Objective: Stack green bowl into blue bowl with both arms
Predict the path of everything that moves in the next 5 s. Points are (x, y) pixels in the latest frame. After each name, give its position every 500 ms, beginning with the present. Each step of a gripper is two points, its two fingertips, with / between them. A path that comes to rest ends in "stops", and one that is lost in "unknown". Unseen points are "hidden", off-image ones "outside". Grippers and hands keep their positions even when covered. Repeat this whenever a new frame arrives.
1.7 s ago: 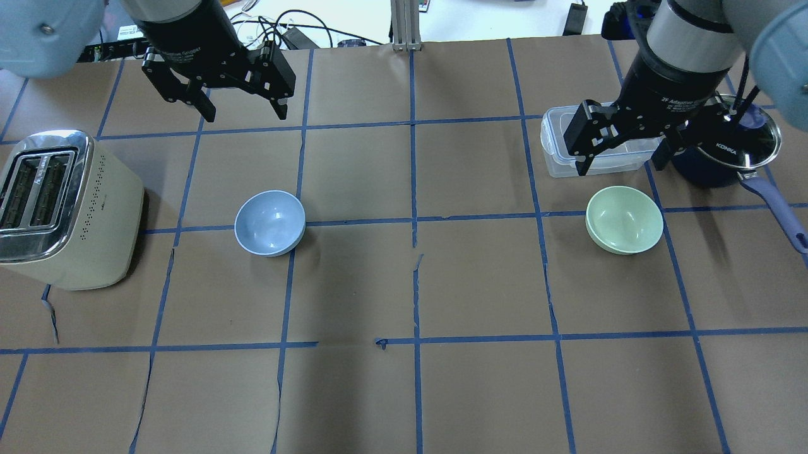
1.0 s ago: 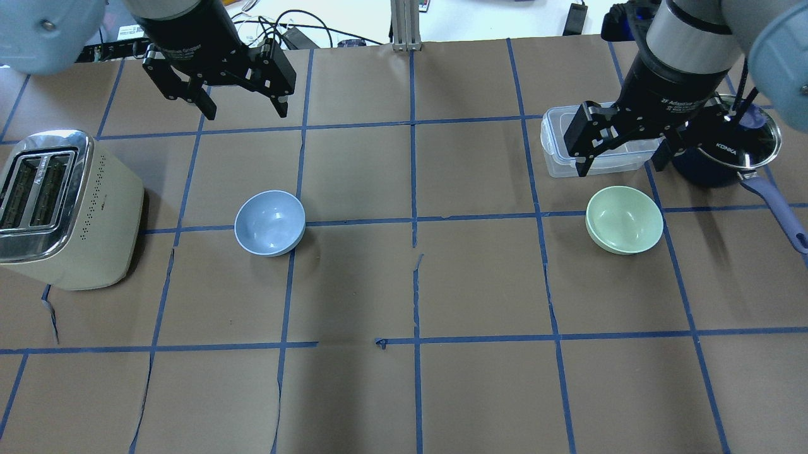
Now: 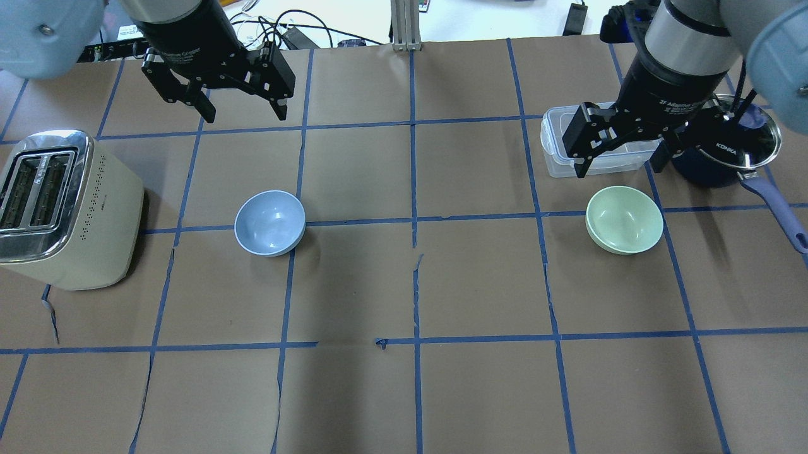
robot's left gripper: (213, 119)/(279, 117) (212, 119)/(277, 117) (211, 119)/(277, 117) (212, 120)/(277, 118) (209, 120)/(275, 118) (209, 126)/(274, 124) (221, 150)/(282, 149) (258, 197)/(309, 196) (281, 217)/(324, 218) (301, 224)/(313, 225) (308, 211)/(310, 211)

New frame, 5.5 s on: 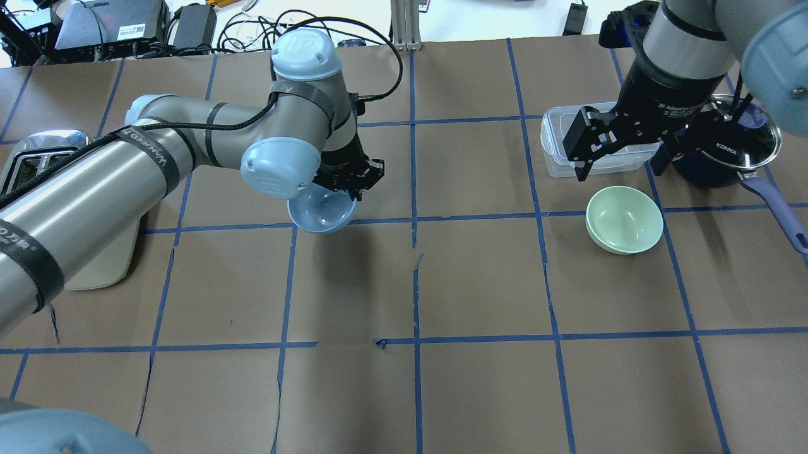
blue bowl: (322, 203) (388, 220) (407, 228) stops
green bowl: (624, 219) (624, 219) (624, 219) (624, 219) (624, 219) (624, 219) (632, 221) (640, 215) (640, 196) (629, 187) hidden
robot's left gripper: (358, 196)/(361, 196) (434, 213)/(437, 212) (431, 218)/(453, 214) (361, 164)/(412, 153) (275, 131)/(336, 124) (247, 164)/(312, 157) (211, 160)/(276, 155) (186, 152)/(250, 149) stops
robot's right gripper: (582, 176)/(651, 171) (597, 168)/(662, 166) (621, 171)/(679, 172) (601, 186)/(652, 186) (582, 198)/(628, 192) (575, 210)/(619, 203) (575, 216)/(616, 209) (602, 216)/(607, 215) (607, 203)/(609, 203) (566, 185)/(568, 184) (475, 167)/(477, 167)

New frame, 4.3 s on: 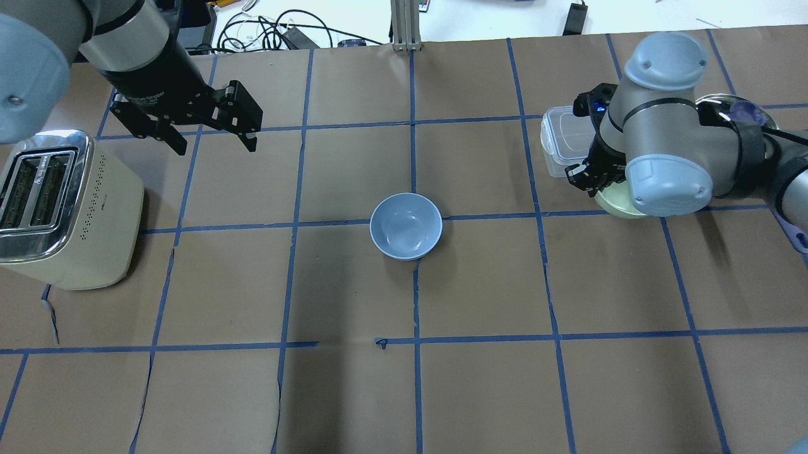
green bowl: (629, 187) hidden hidden hidden (423, 204) (416, 213) (407, 223) stops
robot's right gripper: (590, 193)/(593, 193) (505, 170)/(507, 170) (426, 172)/(428, 172) (393, 196)/(396, 195) (383, 210)/(385, 210) (377, 216)/(379, 216) (367, 215)/(384, 213) (386, 181)/(435, 180) (464, 148)/(518, 150) (536, 138)/(596, 139) (577, 144)/(642, 139)

